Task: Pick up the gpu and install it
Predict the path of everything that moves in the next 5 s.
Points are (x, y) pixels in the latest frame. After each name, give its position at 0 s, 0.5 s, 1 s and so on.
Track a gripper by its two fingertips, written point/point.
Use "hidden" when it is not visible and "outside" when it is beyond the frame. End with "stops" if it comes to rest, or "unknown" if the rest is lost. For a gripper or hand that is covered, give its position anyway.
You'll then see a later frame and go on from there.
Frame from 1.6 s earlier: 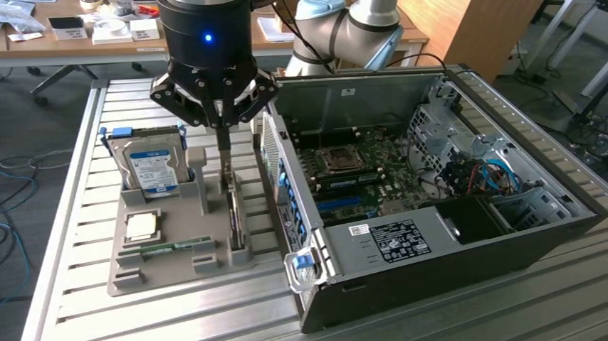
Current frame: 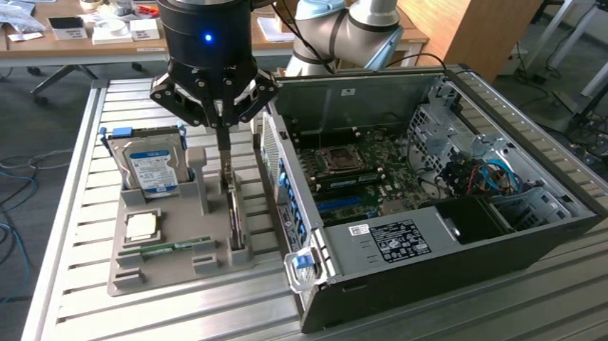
gripper: (224, 146)/(224, 146) (229, 145)/(218, 146) (237, 144)/(210, 146) (237, 144)/(210, 147) (237, 146)/(211, 148) (237, 146)/(211, 149) (237, 147)/(211, 150) (238, 152)/(212, 154) stops

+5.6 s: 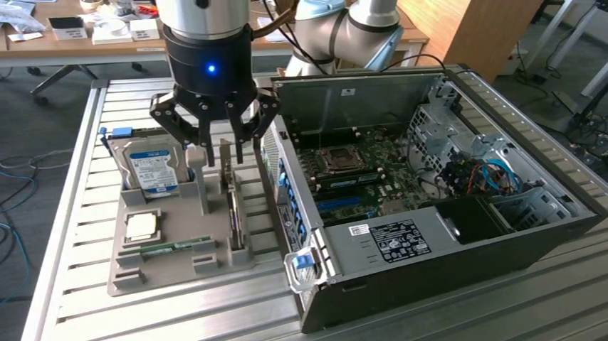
gripper: (238, 160)/(213, 163) (238, 164)/(213, 167) (239, 167)/(214, 170) (239, 168)/(214, 170) (239, 168)/(214, 171) (239, 171)/(214, 174) (239, 174)/(215, 177) (239, 177)/(215, 180) stops

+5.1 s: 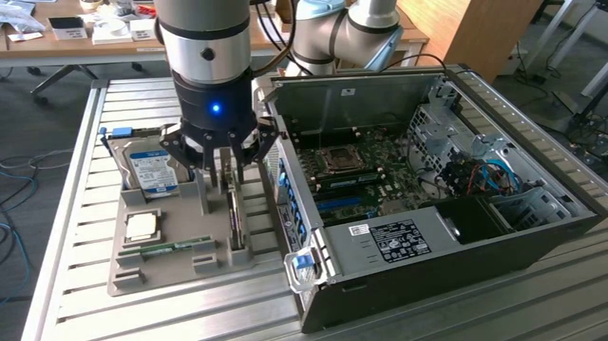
gripper: (240, 181)/(216, 183) (240, 183)/(216, 186) (240, 185)/(217, 187) (240, 185)/(217, 188) (240, 186)/(217, 188) (240, 188)/(217, 191) (240, 191)/(218, 194) (240, 192)/(218, 195) stops

